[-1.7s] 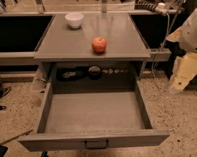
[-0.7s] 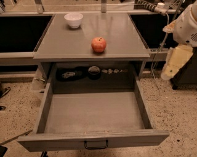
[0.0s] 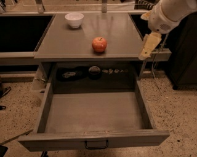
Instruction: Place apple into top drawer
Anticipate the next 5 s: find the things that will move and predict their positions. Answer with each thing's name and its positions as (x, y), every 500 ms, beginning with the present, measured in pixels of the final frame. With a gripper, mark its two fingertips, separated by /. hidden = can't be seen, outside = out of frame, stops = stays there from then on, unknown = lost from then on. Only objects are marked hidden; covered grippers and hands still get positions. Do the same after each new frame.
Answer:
robot gripper with yellow fingers: (141, 58)/(141, 17) (132, 56)/(129, 17) (124, 54)/(121, 17) (117, 53)/(114, 18) (113, 52)/(108, 19) (108, 52)/(102, 20) (105, 52)/(99, 22) (104, 53)/(98, 24) (103, 55)/(97, 26) (100, 52)/(96, 33) (99, 50)/(96, 35)

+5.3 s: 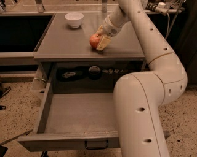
red apple: (97, 41) (102, 30) (106, 14) (107, 7) (107, 11) (115, 33) (121, 59) (117, 63) (112, 81) (110, 97) (111, 105)
robot gripper with yellow fingers: (98, 49)/(96, 35) (103, 39)/(100, 23) (104, 27)/(104, 8) (102, 22)/(105, 1) (102, 26)/(106, 4) (110, 47)/(116, 26) (115, 71)/(122, 52) (112, 75)/(118, 56) (108, 92)/(113, 74) (107, 107)/(111, 92) (108, 115)/(111, 100)

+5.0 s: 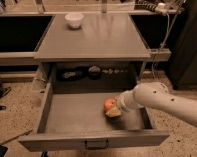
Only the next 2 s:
robot gripper with yellow fingers: (108, 115)/(111, 100) (107, 116)/(111, 101) (106, 116)/(110, 102) (106, 118)/(113, 100) (105, 124)/(119, 94)

